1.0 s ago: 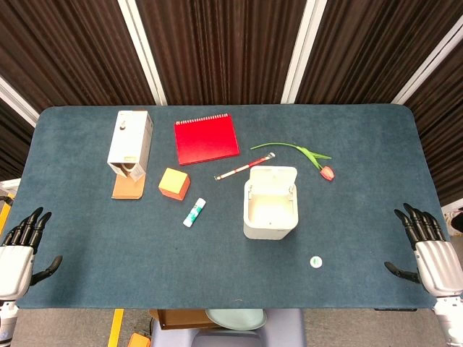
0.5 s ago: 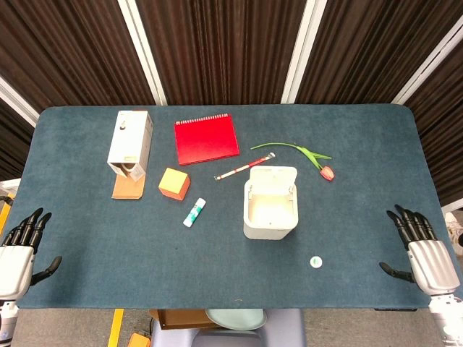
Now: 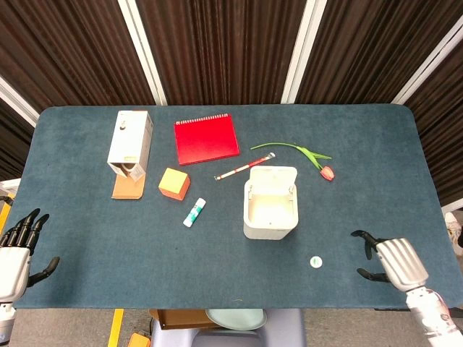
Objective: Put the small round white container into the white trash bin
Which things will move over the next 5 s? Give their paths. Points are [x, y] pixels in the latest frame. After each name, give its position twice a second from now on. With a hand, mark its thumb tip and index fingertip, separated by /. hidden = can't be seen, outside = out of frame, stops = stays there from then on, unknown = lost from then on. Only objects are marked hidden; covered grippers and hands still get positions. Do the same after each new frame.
small round white container: [316, 262] [316, 262] [316, 262] [316, 262] [316, 262] [318, 260] [322, 247] [315, 218] [287, 200] hidden hidden
right robot hand: [358, 270]/[352, 234] [333, 275]/[323, 248] [323, 273]/[316, 252] [322, 272]/[315, 255] [320, 271]/[315, 256] [318, 267]/[317, 254] [322, 254]/[322, 239] [315, 226]/[316, 210] [287, 207]/[288, 192] [283, 212]/[278, 187] [295, 214]/[288, 182]

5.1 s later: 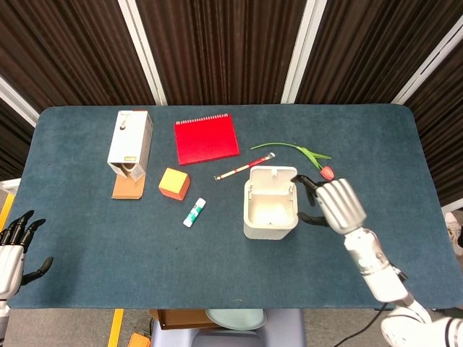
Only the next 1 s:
left robot hand: [51, 257]/[45, 220] [57, 260]/[52, 223] [62, 258]/[57, 219]
right robot hand: [299, 214]/[292, 181] [373, 241]/[376, 218] [403, 247]/[415, 198]

